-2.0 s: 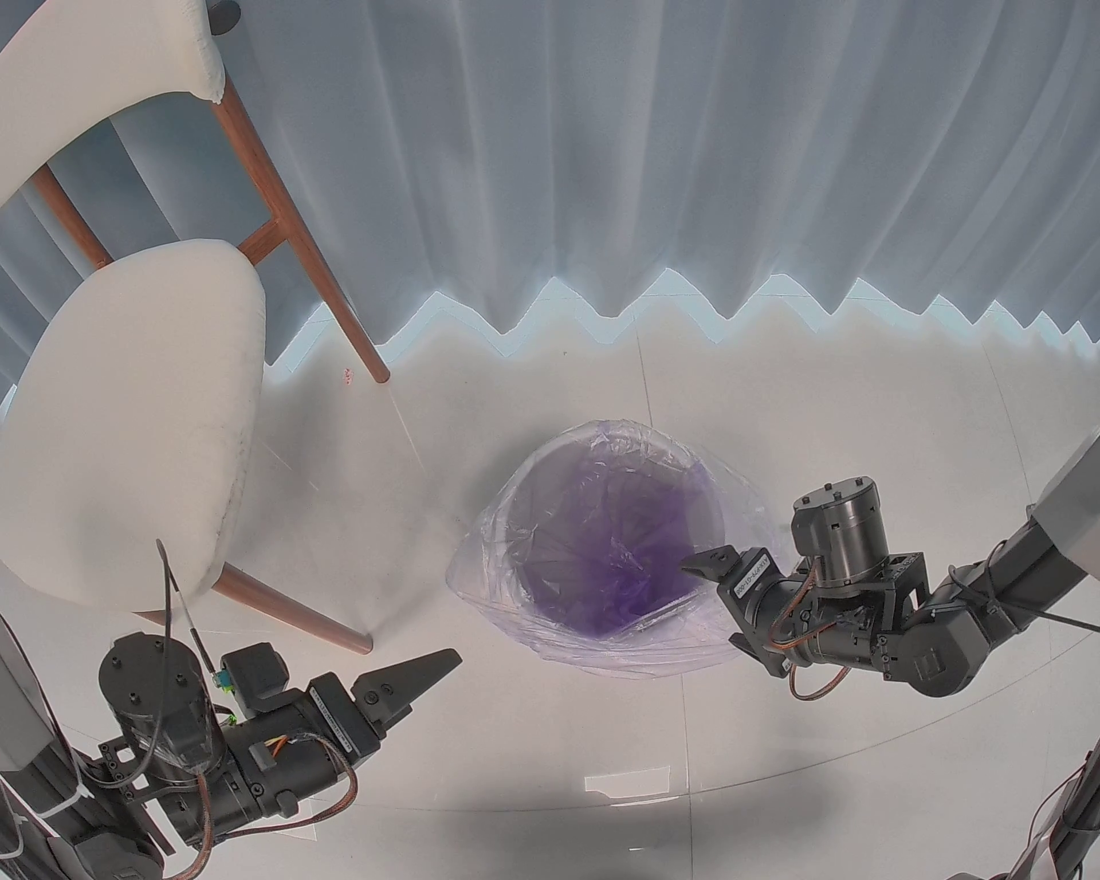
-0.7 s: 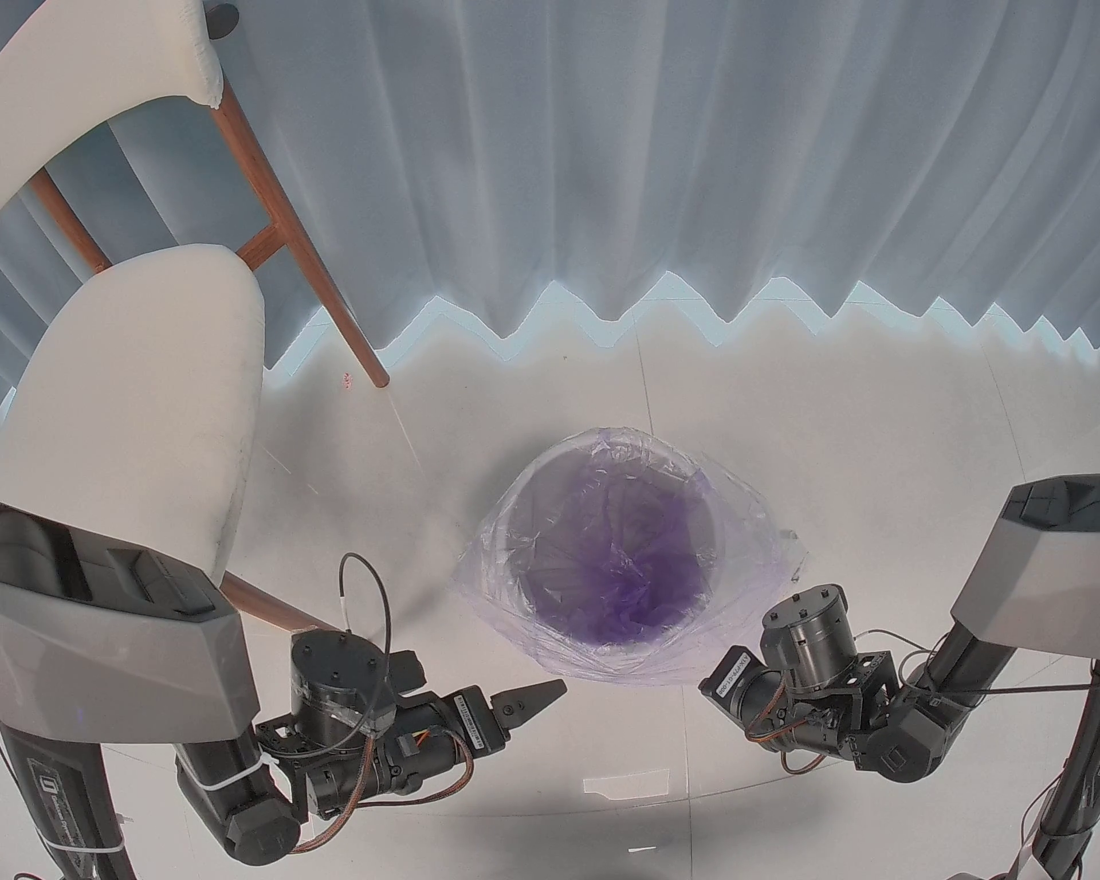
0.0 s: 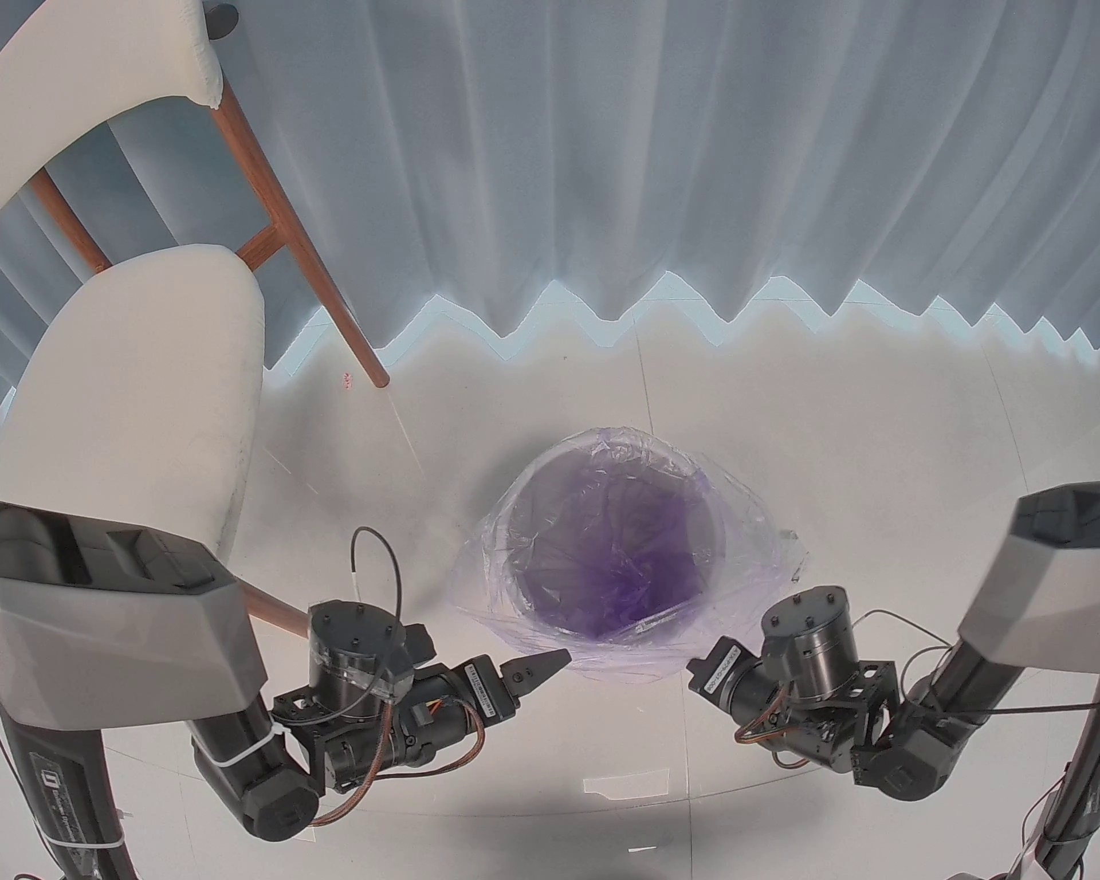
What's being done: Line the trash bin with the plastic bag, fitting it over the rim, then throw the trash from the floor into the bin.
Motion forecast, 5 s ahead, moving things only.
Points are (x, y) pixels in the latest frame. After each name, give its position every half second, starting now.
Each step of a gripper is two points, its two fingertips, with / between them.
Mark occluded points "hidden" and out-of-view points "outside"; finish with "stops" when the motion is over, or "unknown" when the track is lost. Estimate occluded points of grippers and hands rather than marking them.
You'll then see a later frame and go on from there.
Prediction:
purple plastic bag: (621, 555) (617, 557) (614, 557) (606, 553) (602, 555) stops
robot's left gripper: (500, 691)/(566, 660) (444, 717)/(510, 689) (431, 715)/(496, 685) (432, 716)/(497, 687) (438, 726)/(505, 699) (448, 711)/(516, 684) (472, 667)/(540, 632) (492, 647)/(568, 603) (508, 603)/(585, 552) (495, 634)/(569, 588) (502, 626)/(535, 604)
robot's right gripper: (694, 670)/(698, 673) (686, 555)/(740, 621) (671, 576)/(709, 622) (704, 619)/(707, 623) (686, 671)/(690, 674) (673, 673)/(681, 677) (653, 672)/(720, 701) (648, 701)/(719, 722) (648, 707)/(719, 727) stops

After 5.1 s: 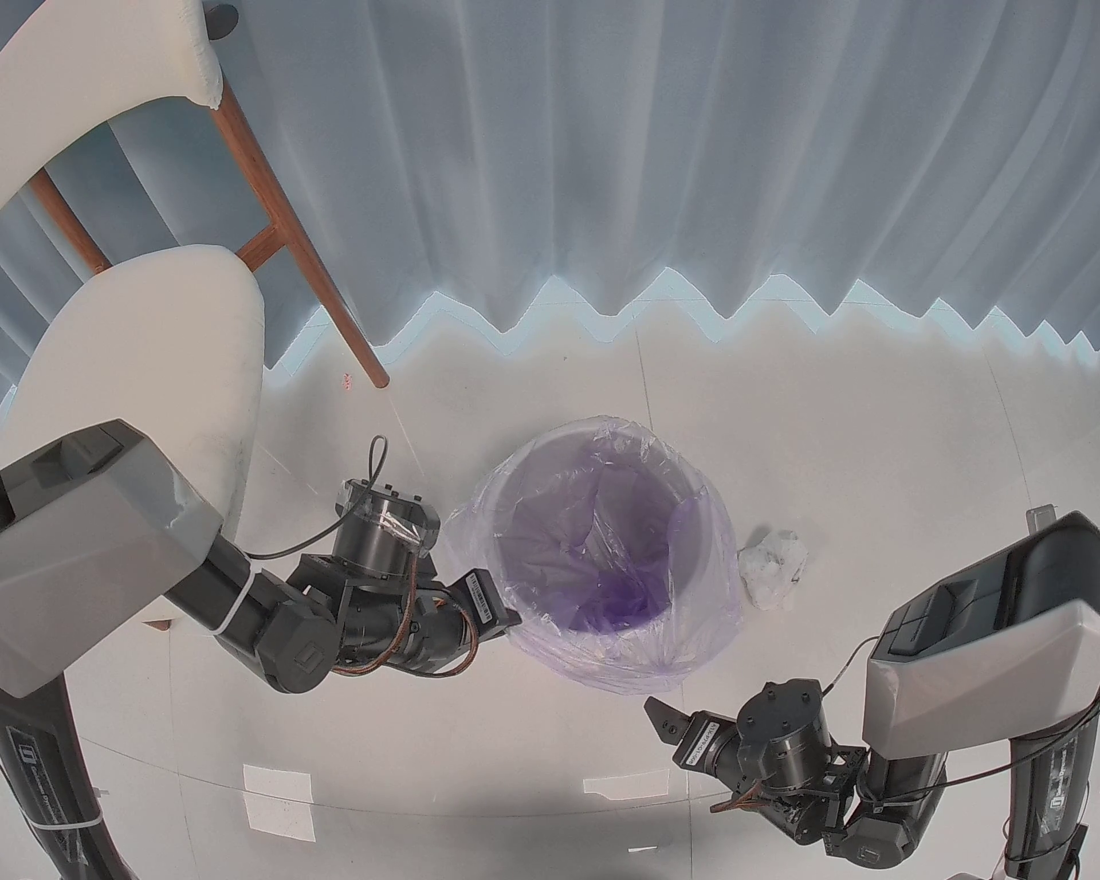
robot's left gripper: (508, 629)/(519, 622) (481, 674)/(484, 672) (497, 649)/(500, 647) (496, 628)/(499, 626) (479, 640)/(516, 623) (406, 620)/(484, 580) (259, 569)/(326, 524) (139, 520)/(201, 487) (95, 502)/(160, 481) (72, 503)/(135, 481) (60, 508)/(123, 483)
robot's right gripper: (655, 705)/(727, 726) (656, 710)/(727, 730) (672, 703)/(741, 725) (689, 703)/(757, 725) (707, 693)/(774, 718) (736, 688)/(800, 716) (770, 664)/(829, 698) (811, 619)/(860, 656) (812, 574)/(858, 610) (763, 546)/(810, 581) (749, 546)/(796, 579)

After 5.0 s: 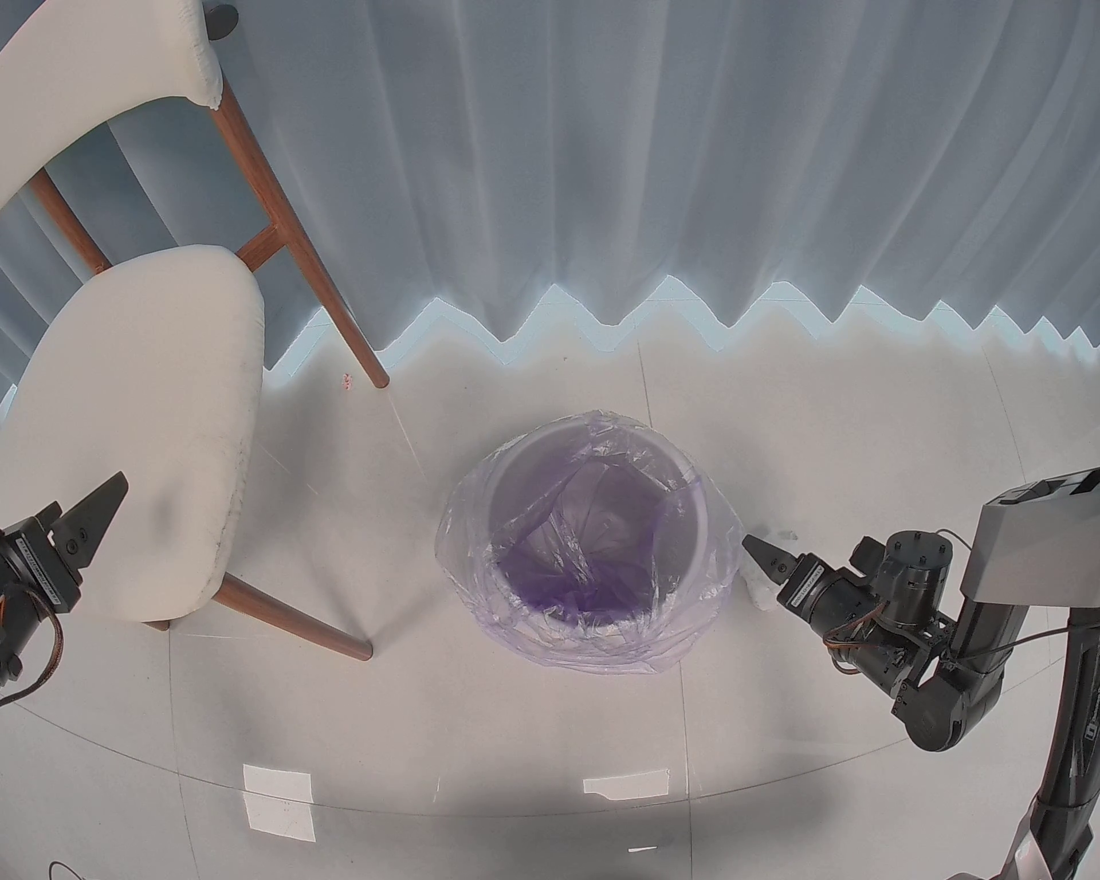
purple plastic bag: (591, 543) (590, 543) (589, 543) (588, 543) (586, 541) (584, 540) (583, 538) (583, 538) (583, 538) (581, 542) (574, 562)
round white trash bin: (595, 526) (595, 526) (595, 526) (595, 526) (595, 526) (595, 526) (595, 526) (595, 526) (595, 526) (593, 531) (586, 555)
robot's left gripper: (60, 508)/(123, 483) (61, 526)/(124, 504) (60, 523)/(123, 499) (55, 518)/(118, 493) (47, 519)/(110, 497) (44, 521)/(107, 500) (42, 526)/(104, 505) (38, 532)/(99, 511) (39, 538)/(101, 519) (40, 540)/(101, 521) (54, 536)/(115, 526)
robot's right gripper: (749, 546)/(796, 579) (739, 546)/(786, 579) (737, 566)/(752, 575) (736, 578)/(739, 580) (722, 572)/(725, 574) (698, 538)/(747, 571) (726, 543)/(774, 612) (658, 570)/(709, 642) (625, 568)/(677, 636) (630, 599)/(646, 618) (670, 599)/(680, 603)

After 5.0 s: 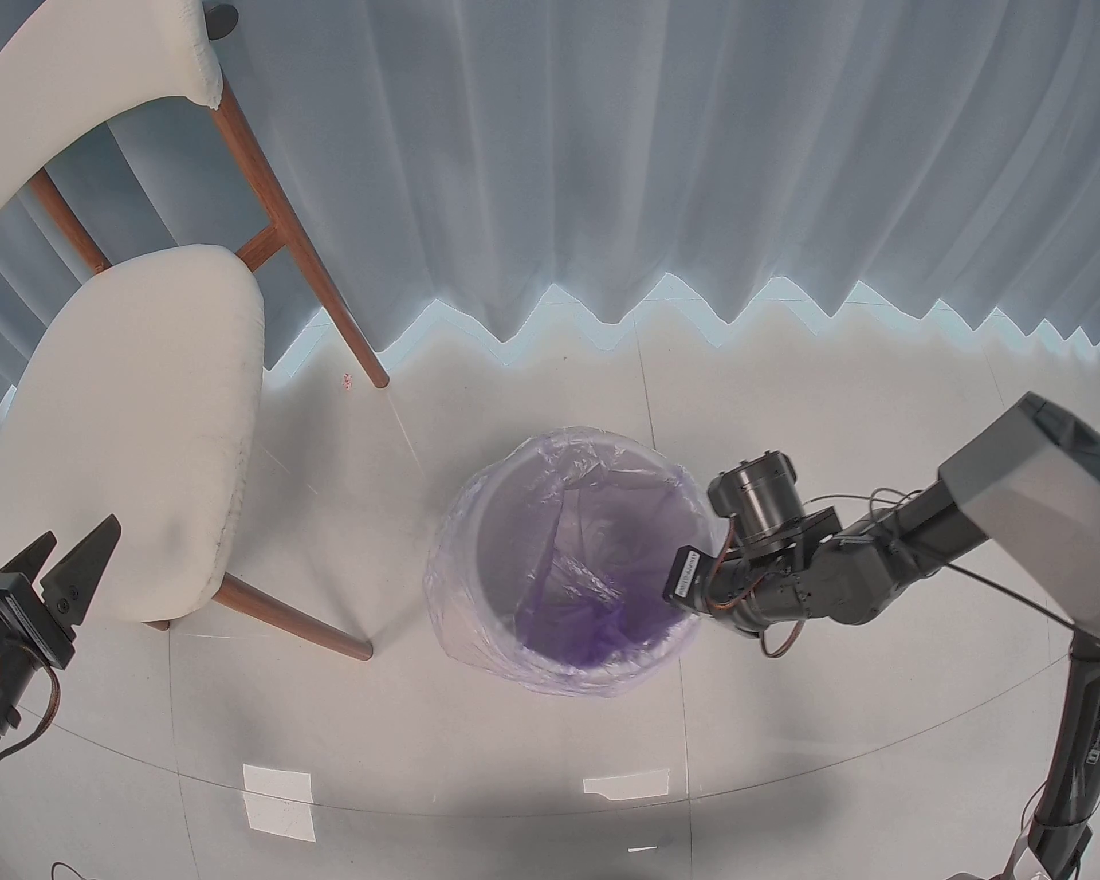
purple plastic bag: (574, 562) (638, 631) (696, 696) (698, 715) (688, 701) (685, 695) (687, 692) (690, 688) (695, 675) (700, 660) (703, 646)
round white trash bin: (586, 555) (650, 619) (689, 687) (692, 710) (691, 694) (685, 687) (688, 684) (693, 683) (699, 666) (705, 645) (708, 626)
robot's left gripper: (54, 536)/(115, 526) (135, 546)/(194, 561) (304, 613)/(344, 592) (411, 614)/(447, 547) (480, 635)/(515, 533) (499, 625)/(521, 494) (522, 619)/(543, 480) (533, 636)/(562, 505) (543, 617)/(573, 479) (439, 603)/(439, 469) (420, 624)/(391, 458)
robot's right gripper: (670, 599)/(680, 603) (774, 617)/(782, 616) (834, 662)/(840, 657) (836, 674)/(842, 669) (835, 650)/(840, 647) (829, 641)/(834, 638) (827, 634)/(832, 631) (821, 623)/(826, 621) (824, 596)/(828, 597) (831, 565)/(835, 569) (821, 541)/(826, 547)

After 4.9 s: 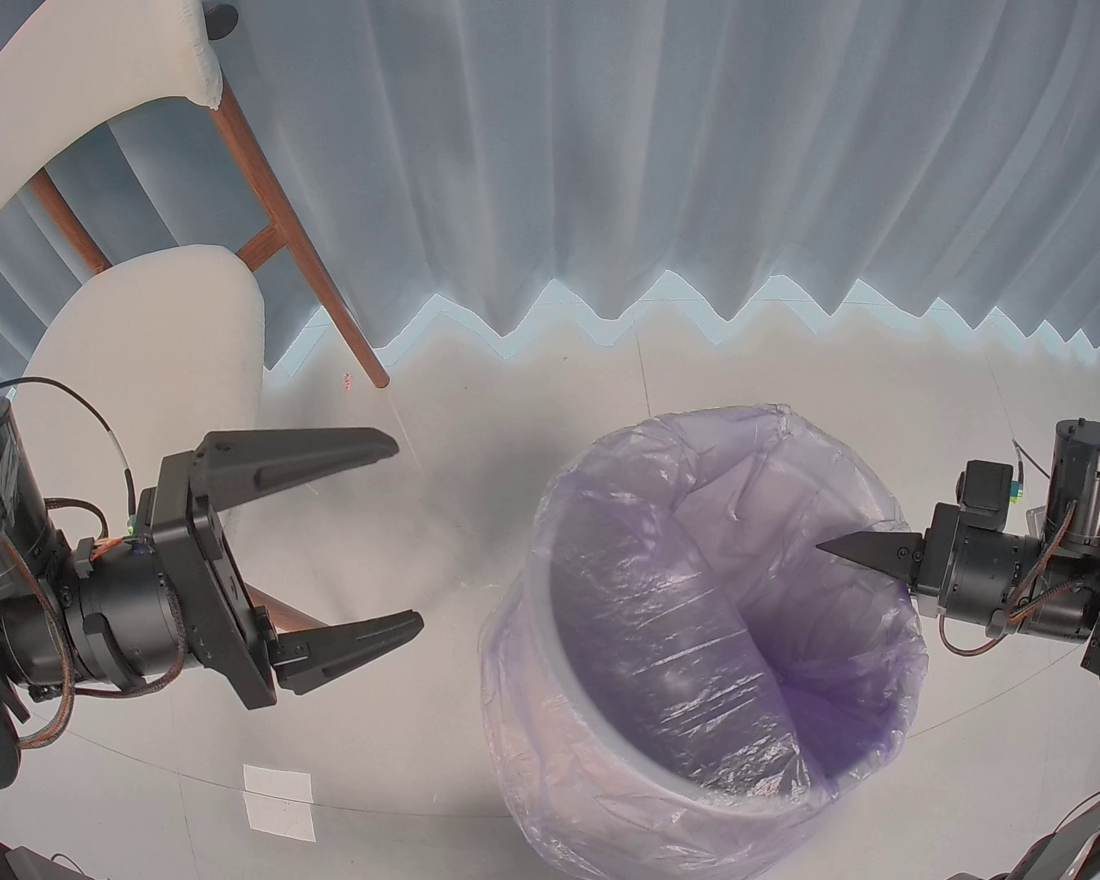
purple plastic bag: (705, 648) (694, 603) (696, 602) (695, 598) (693, 595) (697, 593) (708, 593) (719, 593) (705, 581) (653, 552) (626, 539)
round white trash bin: (710, 629) (708, 581) (708, 579) (708, 577) (708, 575) (711, 575) (718, 577) (725, 580) (706, 570) (651, 542) (622, 530)
robot's left gripper: (418, 619)/(390, 452) (446, 643)/(448, 515) (486, 582)/(483, 434) (517, 581)/(522, 452) (513, 532)/(513, 525) (499, 558)/(500, 552) (483, 561)/(484, 555) (438, 598)/(442, 476) (284, 516)/(254, 388) (276, 519)/(258, 400) (290, 550)/(285, 447)
robot's right gripper: (824, 545)/(828, 550) (819, 515)/(823, 523) (820, 513)/(824, 521) (820, 515)/(823, 523) (820, 513)/(824, 521) (826, 496)/(829, 505) (829, 489)/(831, 498) (833, 498)/(836, 506) (822, 507)/(829, 510) (757, 502)/(765, 507) (702, 515)/(720, 532)

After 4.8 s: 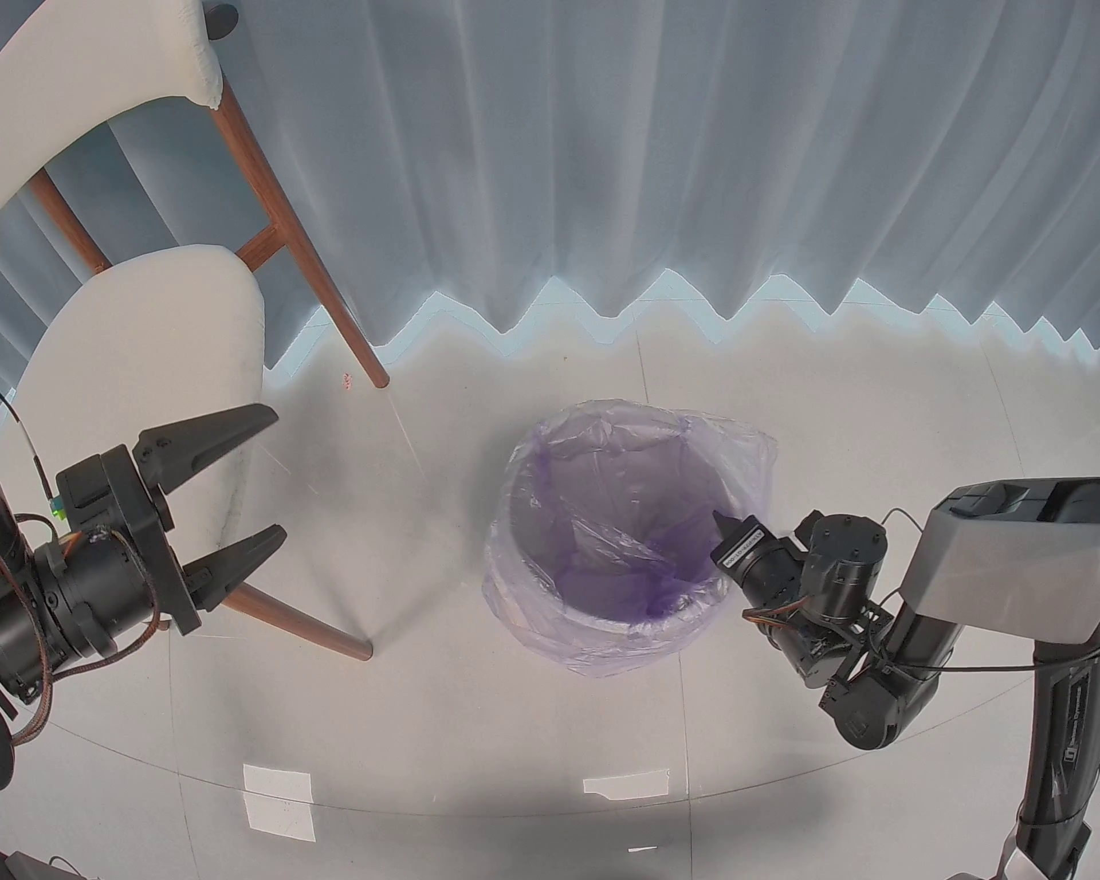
purple plastic bag: (622, 535) (631, 545) (641, 555) (644, 559) (644, 559) (644, 559) (627, 555) (606, 551) (584, 547) (578, 531) (572, 515)
round white trash bin: (617, 526) (630, 535) (643, 545) (648, 548) (648, 548) (648, 548) (625, 546) (596, 543) (567, 540) (558, 523) (549, 505)
robot's left gripper: (283, 532)/(273, 422) (296, 553)/(291, 451) (331, 575)/(336, 485) (444, 642)/(501, 590) (527, 642)/(607, 591) (533, 632)/(621, 602) (568, 628)/(603, 615) (540, 615)/(550, 611) (446, 570)/(456, 565) (404, 551)/(413, 546) (399, 536)/(409, 531)
robot's right gripper: (720, 514)/(727, 520) (688, 524)/(740, 568) (704, 545)/(766, 578) (749, 512)/(810, 550) (830, 457)/(878, 511) (871, 446)/(909, 508) (882, 461)/(919, 523) (897, 464)/(931, 525) (911, 546)/(926, 603) (877, 575)/(875, 636) (810, 502)/(818, 572)

